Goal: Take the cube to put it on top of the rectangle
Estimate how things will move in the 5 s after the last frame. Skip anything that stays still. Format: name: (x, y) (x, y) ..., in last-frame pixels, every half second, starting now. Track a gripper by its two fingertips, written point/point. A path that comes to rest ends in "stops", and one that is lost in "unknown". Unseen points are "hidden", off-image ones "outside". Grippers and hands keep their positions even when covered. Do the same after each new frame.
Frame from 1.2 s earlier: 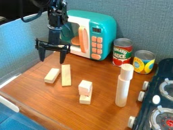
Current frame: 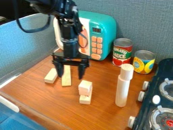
small wooden cube: (85, 86) (85, 86) (85, 86) (81, 86) (68, 78) (53, 69) (46, 69) (48, 75) (47, 73) (46, 69) (47, 73)
black robot gripper: (60, 77)/(80, 79) (72, 85)/(92, 88) (72, 86)/(92, 89) (72, 87)/(88, 89) (61, 80)/(75, 80) (47, 70)/(60, 70) (39, 70)/(52, 71) (41, 75)/(54, 77) (41, 74)/(53, 75) (40, 71)/(52, 72) (41, 74)/(53, 75)

